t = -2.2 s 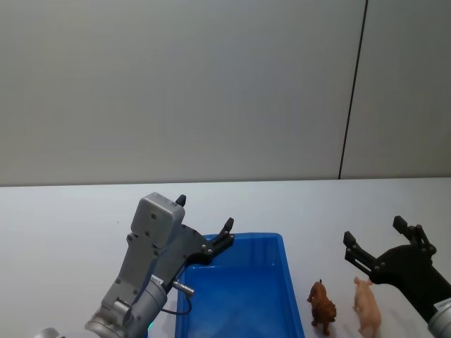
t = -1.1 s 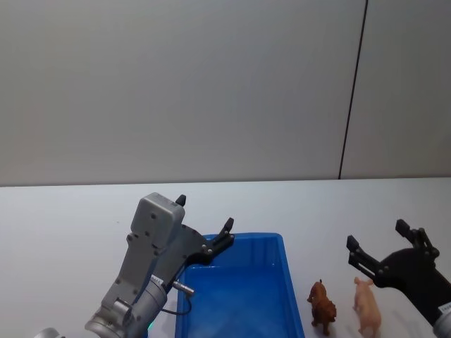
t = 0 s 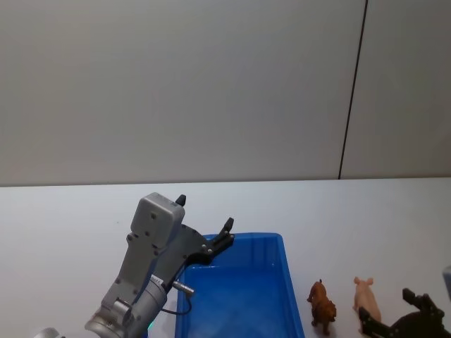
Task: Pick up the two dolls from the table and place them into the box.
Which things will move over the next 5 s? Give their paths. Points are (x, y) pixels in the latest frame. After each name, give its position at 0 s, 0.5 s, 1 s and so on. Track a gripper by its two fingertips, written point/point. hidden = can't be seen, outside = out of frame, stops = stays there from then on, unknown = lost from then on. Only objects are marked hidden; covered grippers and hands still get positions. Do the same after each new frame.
pink toy pig: (367, 307) (367, 307) (366, 305) (360, 295) (335, 269) (310, 243) (283, 239) (255, 269) (226, 298) (209, 315) (209, 315)
robot's right gripper: (362, 313)/(403, 295) (353, 322)/(393, 305) (351, 319)/(379, 309) (358, 310)/(373, 305) (356, 273)/(371, 267) (319, 242)/(334, 234) (268, 255)/(287, 243) (248, 268)/(283, 245) (279, 275)/(317, 252) (299, 298)/(337, 275) (309, 311)/(347, 289)

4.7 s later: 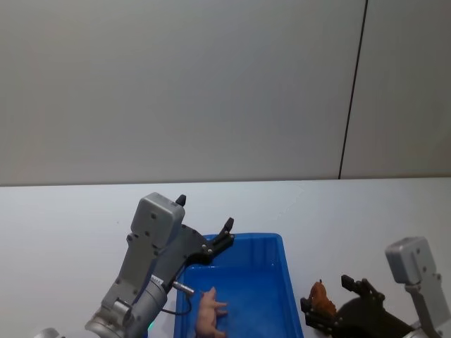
brown toy lion: (322, 307) (322, 307) (322, 307) (326, 284) (315, 250) (297, 250) (279, 279) (261, 309) (254, 320) stops
robot's left gripper: (183, 196)/(228, 219) (183, 196)/(228, 219) (183, 196)/(228, 219) (183, 196)/(228, 219) (183, 196)/(228, 219) (183, 196)/(228, 219) (183, 196)/(228, 219) (183, 196)/(228, 219) (182, 197)/(227, 219) (151, 210)/(198, 230) (112, 252)/(160, 267)
robot's right gripper: (304, 304)/(342, 282) (310, 313)/(348, 292) (313, 316)/(337, 302) (320, 300)/(336, 291) (314, 258)/(332, 248) (274, 248)/(293, 236) (248, 267)/(283, 245) (287, 275)/(325, 253) (320, 286)/(359, 264) (330, 289)/(369, 267) (333, 290)/(372, 268)

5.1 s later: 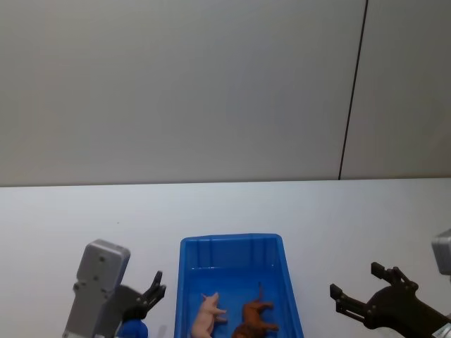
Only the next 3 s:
round blue toy: (133, 332) (133, 332) (133, 332) (133, 332) (132, 329) (134, 311) (147, 274)
robot's left gripper: (107, 260)/(156, 274) (96, 291)/(145, 303) (98, 309)/(145, 320) (107, 315)/(152, 325) (120, 321)/(146, 328) (122, 302)/(144, 308) (152, 253)/(169, 259)

